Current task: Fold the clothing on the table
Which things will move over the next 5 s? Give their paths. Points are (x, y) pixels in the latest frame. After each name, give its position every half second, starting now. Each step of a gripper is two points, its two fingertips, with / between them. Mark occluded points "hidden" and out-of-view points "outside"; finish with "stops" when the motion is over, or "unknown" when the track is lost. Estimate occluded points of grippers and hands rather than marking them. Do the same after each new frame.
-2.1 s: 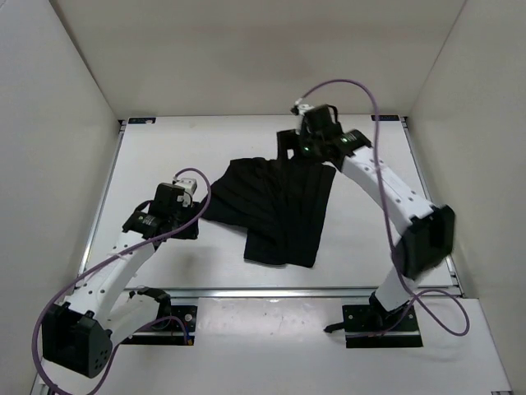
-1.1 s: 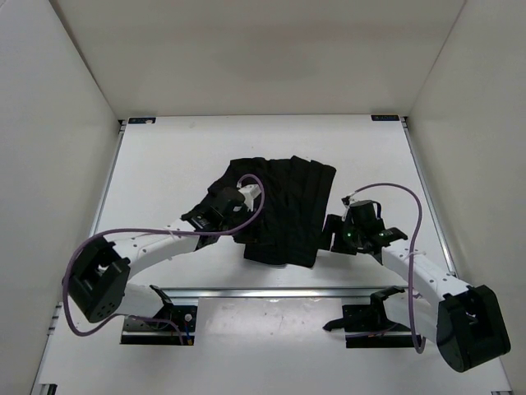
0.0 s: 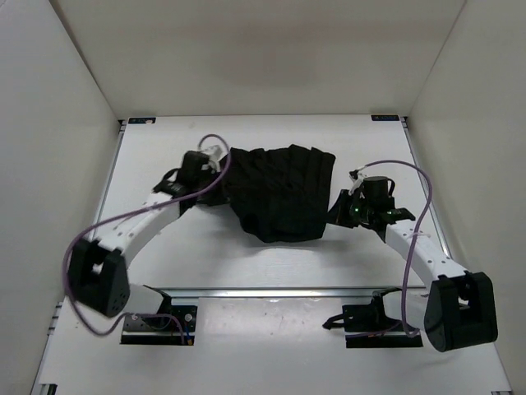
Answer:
black pleated skirt: (278, 192) (271, 201) (267, 209) (267, 205) (266, 195) (263, 177) (264, 149) (264, 185) (265, 187) (265, 191) (267, 206)
left gripper: (229, 196)/(228, 200) (217, 225)/(216, 236) (214, 242)/(214, 261) (217, 237)/(215, 248) (207, 197)/(206, 201) (201, 164)/(199, 169) (210, 169)/(208, 174) (219, 226)/(218, 232) (214, 215)/(218, 236) (217, 229)/(216, 234) (210, 236)/(208, 241)
right gripper: (325, 218)/(327, 222) (324, 235)/(329, 240) (322, 251)/(331, 259) (324, 241)/(328, 246) (336, 197)/(338, 202) (342, 162)/(344, 167) (333, 159)/(335, 163) (317, 213)/(321, 218) (316, 224)/(328, 232) (322, 228)/(325, 233) (329, 234)/(332, 238)

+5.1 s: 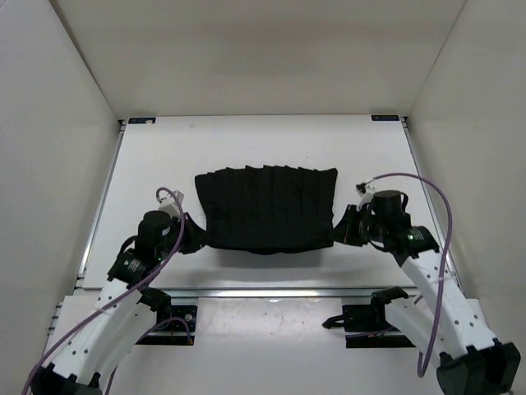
black pleated skirt: (267, 209) (276, 220) (268, 214) (258, 207) (258, 207) (260, 207) (272, 207) (286, 203) (278, 201) (270, 202) (267, 202)
left gripper: (209, 237)/(207, 242) (212, 229)/(210, 234) (211, 202)/(203, 213) (209, 179)/(196, 198) (196, 199)/(200, 220) (199, 206)/(203, 223) (214, 220)/(215, 225) (242, 221)/(243, 225) (235, 215)/(241, 226) (227, 208)/(239, 228) (205, 202)/(233, 225)
right gripper: (330, 235)/(333, 239) (335, 233)/(337, 237) (331, 208)/(341, 215) (326, 190)/(342, 200) (322, 222)/(334, 232) (314, 224)/(325, 234) (328, 222)/(331, 225) (329, 189)/(332, 193) (293, 184)/(299, 188) (264, 193)/(273, 197) (281, 188)/(295, 193)

